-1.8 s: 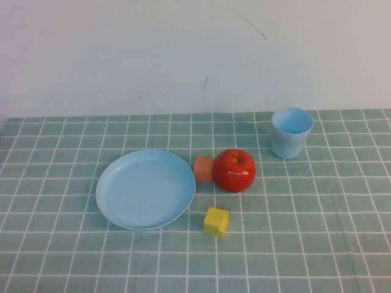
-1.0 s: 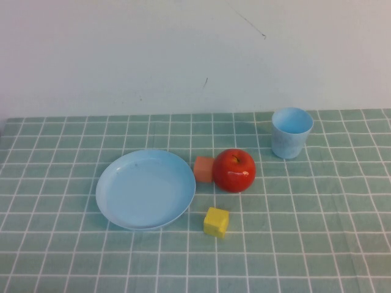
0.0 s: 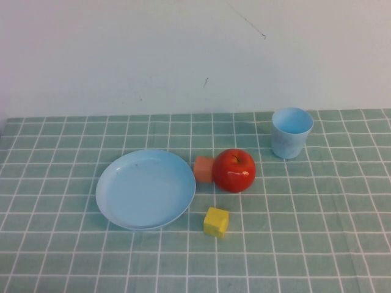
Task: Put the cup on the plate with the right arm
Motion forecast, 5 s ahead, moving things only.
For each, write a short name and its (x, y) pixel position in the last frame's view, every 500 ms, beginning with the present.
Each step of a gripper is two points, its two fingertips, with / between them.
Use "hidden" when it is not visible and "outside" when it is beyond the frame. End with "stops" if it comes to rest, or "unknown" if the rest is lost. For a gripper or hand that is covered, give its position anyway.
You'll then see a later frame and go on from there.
light blue cup: (291, 132) (291, 132) (291, 132) (291, 132) (292, 132) (292, 132) (285, 131) (229, 135) (168, 158) (158, 164) (158, 168)
red apple: (234, 170) (234, 170) (234, 170) (234, 170) (234, 170) (234, 170) (234, 171) (233, 180) (262, 188) (288, 175) (281, 174)
black robot gripper: outside outside outside (332, 100)/(336, 102) (314, 109)/(319, 111) (298, 116)/(304, 120) (287, 116)/(292, 119) (230, 115)/(235, 118) (166, 136)/(178, 145) (157, 143)/(173, 156) (166, 135)/(179, 149)

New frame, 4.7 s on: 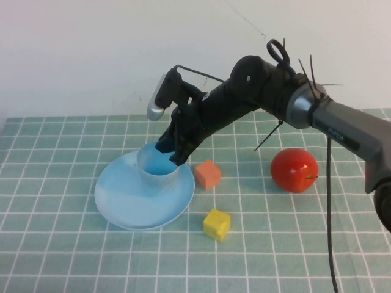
red apple: (294, 170) (273, 176) (252, 183) (247, 186) (252, 186) (257, 186) (258, 180) (262, 183) (257, 178) (265, 178) (263, 181)
black robot gripper: (158, 147)/(173, 161) (172, 127)/(183, 141) (186, 107)/(193, 120) (236, 111)/(241, 122) (311, 131)/(316, 139) (385, 150)/(390, 155) outside outside outside outside outside

